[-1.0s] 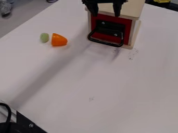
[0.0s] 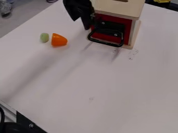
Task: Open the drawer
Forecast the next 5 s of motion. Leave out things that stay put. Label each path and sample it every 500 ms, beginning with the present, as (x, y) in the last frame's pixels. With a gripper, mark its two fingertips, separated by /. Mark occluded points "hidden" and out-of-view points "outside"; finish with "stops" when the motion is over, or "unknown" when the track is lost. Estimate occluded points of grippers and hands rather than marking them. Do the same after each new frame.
red wooden drawer with black handle: (112, 26) (112, 26) (112, 26) (112, 26) (112, 26) (112, 26) (111, 28) (109, 31) (107, 37) (105, 42) (103, 46)
black robot gripper: (75, 21)/(87, 29) (77, 33)/(77, 25) (82, 37)/(88, 24) (89, 46)/(96, 32) (91, 54)/(98, 37) (95, 55)/(100, 41) (96, 54)/(98, 45) (94, 54)/(96, 50) (90, 60)/(92, 56) (87, 67)/(89, 63) (86, 76)/(88, 71)

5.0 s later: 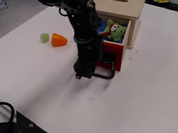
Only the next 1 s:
black robot gripper: (86, 76)/(88, 71) (85, 77)/(91, 64) (88, 64)/(93, 52)

